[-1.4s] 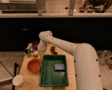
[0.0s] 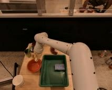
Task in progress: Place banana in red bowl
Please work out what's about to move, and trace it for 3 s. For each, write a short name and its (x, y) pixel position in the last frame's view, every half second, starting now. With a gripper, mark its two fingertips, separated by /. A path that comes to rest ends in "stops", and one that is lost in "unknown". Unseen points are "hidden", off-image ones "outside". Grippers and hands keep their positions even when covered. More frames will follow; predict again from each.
yellow banana: (37, 57) (35, 57) (34, 58) (32, 60) (32, 61) (33, 62) (34, 64)
robot's right gripper: (37, 59)/(36, 59) (34, 60)/(34, 60) (33, 62)/(32, 61) (33, 64)/(31, 63) (36, 65)/(26, 64) (38, 65)/(25, 65) (39, 64)/(27, 62)

